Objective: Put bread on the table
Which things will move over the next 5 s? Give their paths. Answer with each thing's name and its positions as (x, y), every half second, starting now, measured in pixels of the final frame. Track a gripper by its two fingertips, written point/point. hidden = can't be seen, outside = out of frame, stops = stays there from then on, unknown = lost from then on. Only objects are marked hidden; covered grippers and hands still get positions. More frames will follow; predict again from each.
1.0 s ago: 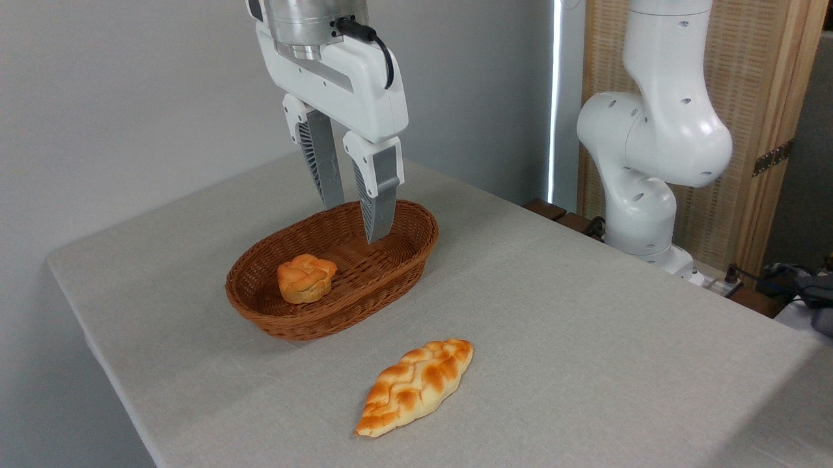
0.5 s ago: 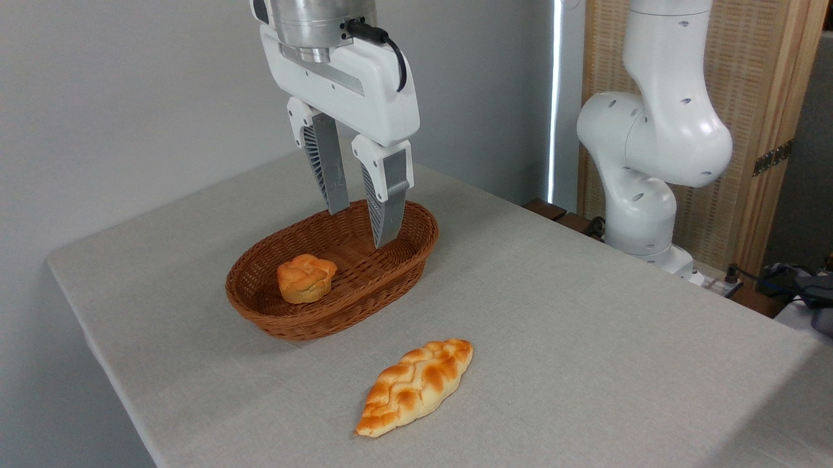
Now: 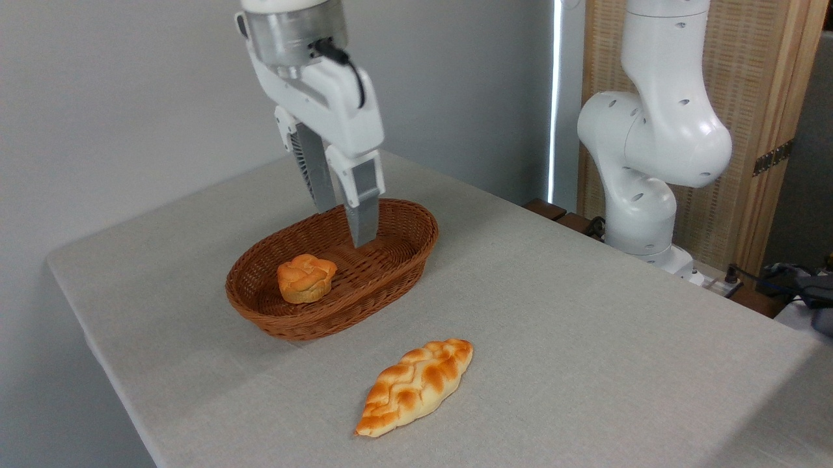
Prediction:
small round bread roll: (306, 278) (306, 278) (306, 278) (306, 278) (307, 277) (308, 277) (308, 274) (312, 265) (325, 247) (392, 216) (448, 308)
robot gripper: (362, 246)/(325, 213) (338, 257)/(316, 229) (323, 273)/(295, 248) (307, 289)/(275, 266) (310, 290)/(281, 270) (311, 289)/(289, 273) (311, 285)/(294, 272) (310, 272)/(295, 261) (321, 252)/(307, 242) (388, 222)/(371, 211) (422, 230)/(380, 205)

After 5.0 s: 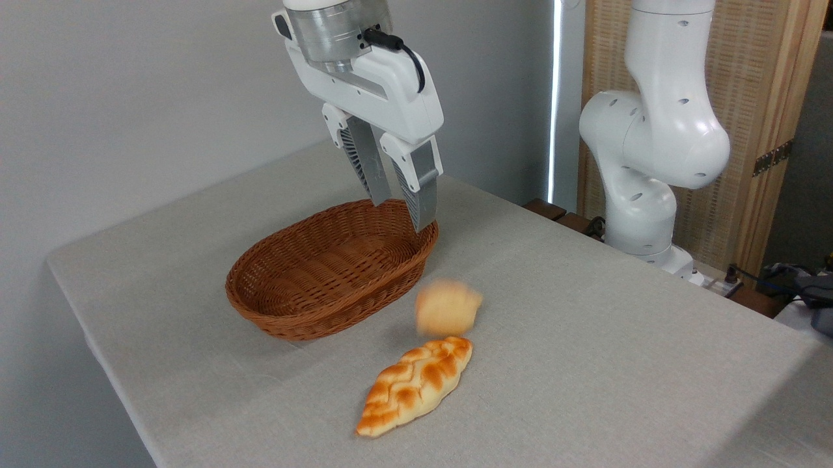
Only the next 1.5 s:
small round bread roll: (448, 308) (498, 270) stops
robot gripper: (422, 230)/(380, 205) (423, 234)/(376, 204) (385, 250)/(340, 217) (368, 251)/(325, 218)

